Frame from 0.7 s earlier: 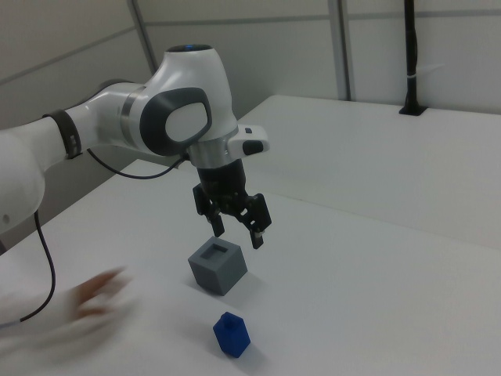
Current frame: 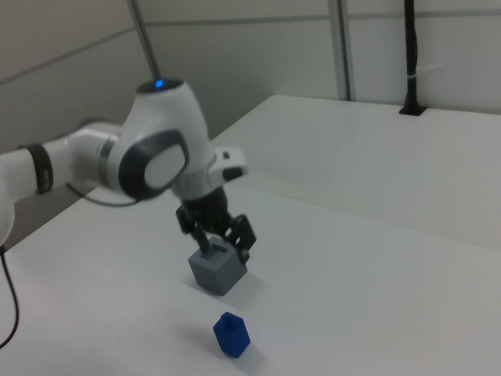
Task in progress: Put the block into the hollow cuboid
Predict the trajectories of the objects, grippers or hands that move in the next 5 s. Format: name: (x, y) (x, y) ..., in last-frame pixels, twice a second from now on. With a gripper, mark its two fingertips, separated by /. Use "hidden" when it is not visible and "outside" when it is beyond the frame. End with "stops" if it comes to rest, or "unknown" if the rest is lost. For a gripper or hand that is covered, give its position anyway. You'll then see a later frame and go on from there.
blue block: (232, 335) (232, 335) (232, 335) (233, 334) (224, 293) (216, 252) (209, 222) (209, 234) (210, 246) stops
gripper: (245, 259)/(209, 250) (236, 304)/(200, 294) (242, 330)/(207, 321) (238, 335)/(218, 330) (237, 283)/(217, 278) (217, 227)/(198, 222) (213, 228)/(196, 222) (209, 246)/(193, 241) (211, 249)/(195, 243) (215, 252)/(194, 244) (240, 231)/(211, 220)

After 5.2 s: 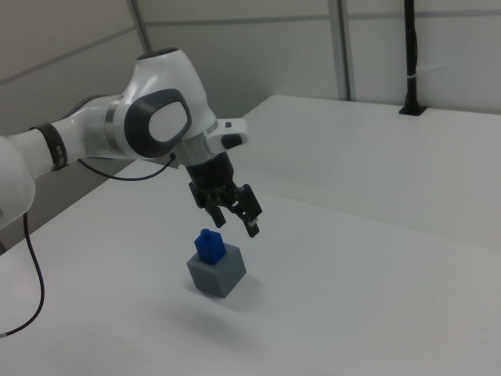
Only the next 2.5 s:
gripper: (254, 234)/(223, 225) (256, 244)/(224, 235) (252, 248)/(221, 237) (253, 250)/(221, 239) stops

